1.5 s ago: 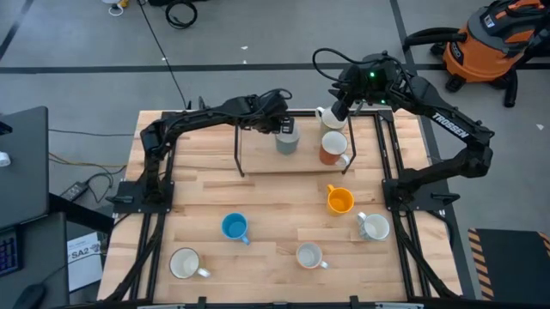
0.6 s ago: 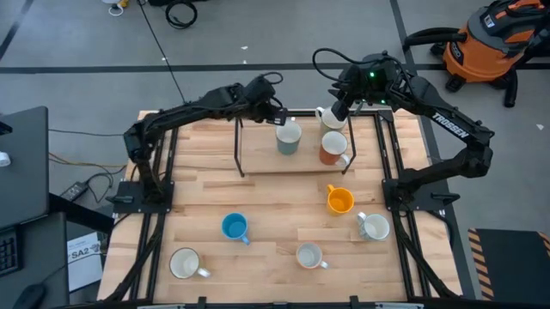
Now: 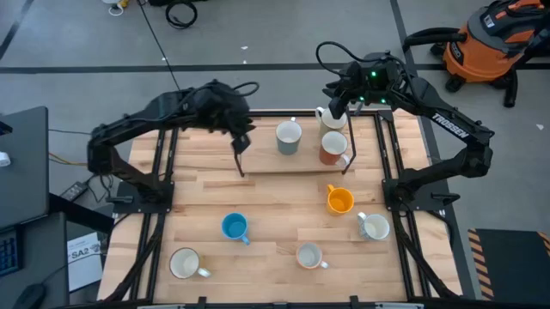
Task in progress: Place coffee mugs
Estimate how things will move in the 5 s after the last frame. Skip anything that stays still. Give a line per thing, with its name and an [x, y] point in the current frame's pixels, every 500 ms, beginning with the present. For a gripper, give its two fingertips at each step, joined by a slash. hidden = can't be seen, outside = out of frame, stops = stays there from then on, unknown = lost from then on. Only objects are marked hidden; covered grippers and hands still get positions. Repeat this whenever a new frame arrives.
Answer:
gray-green mug: [289, 137] [289, 137] [289, 137] [289, 137] [289, 137] [291, 136] [294, 133] [298, 131] [302, 129] [306, 128] [309, 126]
robot's left gripper: [251, 121]/[254, 127] [224, 146]/[226, 151] [219, 152]/[222, 157] stops
robot's right gripper: [322, 91]/[326, 86] [292, 105]/[296, 100] [285, 120]/[291, 114] [291, 122]/[297, 116] [292, 125]/[298, 118] [295, 128]/[299, 122] [298, 123]/[299, 121] [304, 116]/[305, 114] [308, 114]/[309, 112] stops

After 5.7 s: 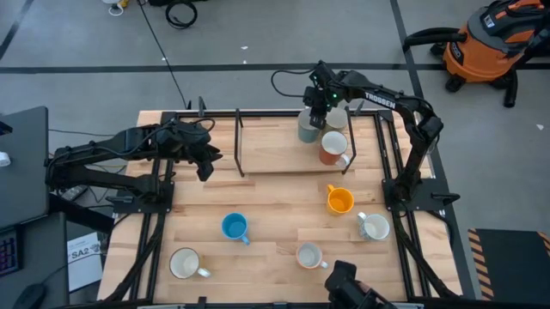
yellow mug with white handle: [187, 264] [187, 264] [187, 264] [187, 264] [187, 264] [187, 264] [187, 264] [187, 264] [187, 264] [187, 270] [218, 232]
robot's left gripper: [221, 151]/[223, 156] [221, 151]/[223, 156] [221, 154]/[223, 158] [203, 196]/[206, 199] [182, 226]/[186, 227] [172, 245]/[177, 249] [170, 252]/[174, 256] [173, 252]/[177, 257] [177, 254]/[180, 256] [178, 259]/[180, 261] [197, 246]/[198, 248]
robot's right gripper: [310, 117]/[311, 111] [309, 118]/[310, 113] [307, 108]/[309, 102] [295, 120]/[296, 114] [291, 131]/[291, 125] [290, 133]/[290, 127] [290, 133]/[290, 127] [290, 133]/[290, 127] [290, 133]/[290, 127] [290, 133]/[290, 127] [298, 130]/[298, 123]

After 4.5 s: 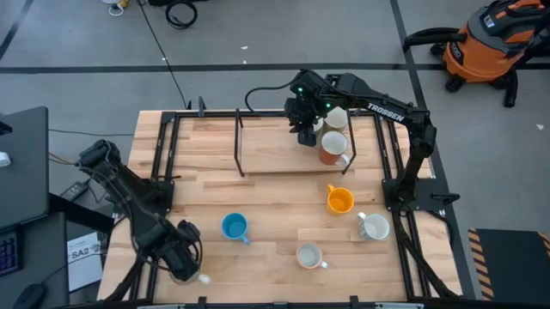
yellow mug with white handle: [187, 270] [218, 232] [248, 194] [280, 163] [289, 156] [292, 154] [294, 154] [297, 154] [300, 153] [303, 151] [304, 151]
robot's left gripper: [178, 259]/[180, 261] [197, 246]/[198, 248] [241, 181]/[241, 183] [277, 141]/[277, 143] [286, 141]/[286, 143] [289, 142]/[290, 144] [290, 143]/[291, 145] [293, 141]/[294, 144] [297, 138]/[298, 142] [300, 136]/[302, 140] [303, 135]/[304, 139]
robot's right gripper: [290, 133]/[290, 127] [298, 130]/[298, 123] [313, 122]/[313, 115] [320, 120]/[321, 112] stops

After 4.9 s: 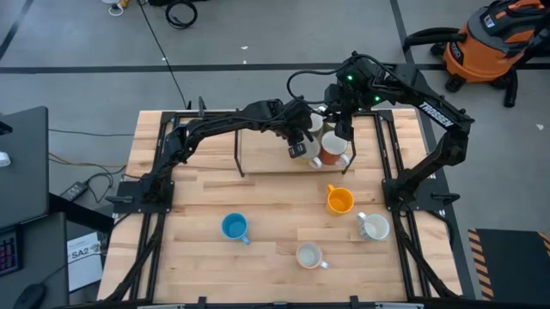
robot's left gripper: [302, 135]/[303, 140] [303, 135]/[304, 139] [303, 135]/[304, 139] [300, 135]/[302, 139] [298, 132]/[300, 136] [277, 137]/[278, 141] [250, 164]/[251, 169] [241, 198]/[242, 203] [222, 211]/[224, 215] [242, 208]/[242, 213] [231, 209]/[231, 214]

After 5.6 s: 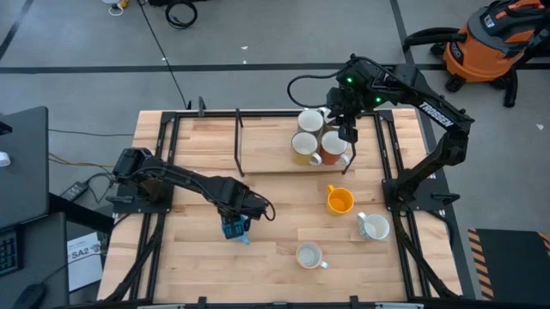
blue mug: [235, 227] [235, 227] [240, 229] [257, 225] [277, 197] [280, 155] [272, 122] [273, 117] [279, 123] [283, 125] [284, 127]
robot's left gripper: [230, 212]/[231, 216] [235, 211]/[236, 215] [242, 214]/[242, 218] [254, 214]/[255, 215] [278, 183]/[278, 185] [275, 140]/[276, 141] [260, 110]/[261, 110] [261, 115]/[263, 115] [268, 120]/[269, 120] [271, 122]/[272, 122] [273, 124]/[275, 124]

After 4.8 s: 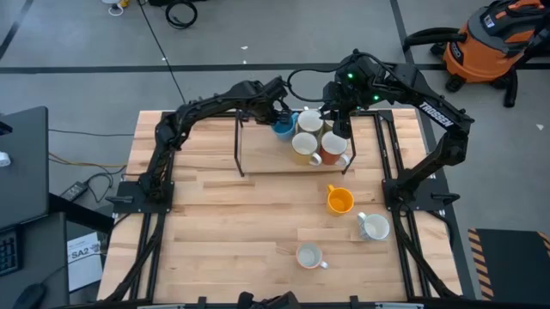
robot's left gripper: [273, 124]/[274, 124] [273, 124]/[275, 124] [273, 123]/[278, 123] [272, 121]/[280, 122] [269, 113]/[277, 114] [260, 120]/[265, 127] [232, 140]/[233, 151] [227, 159]/[229, 168] [231, 165]/[232, 175] stops
robot's right gripper: [320, 119]/[320, 112] [320, 119]/[320, 112] [320, 119]/[320, 112] [320, 119]/[320, 112] [323, 122]/[323, 115] [329, 138]/[329, 132] [329, 154]/[331, 147] [337, 181]/[341, 175] [357, 189]/[364, 186] [353, 195]/[359, 192] [350, 199]/[356, 196]

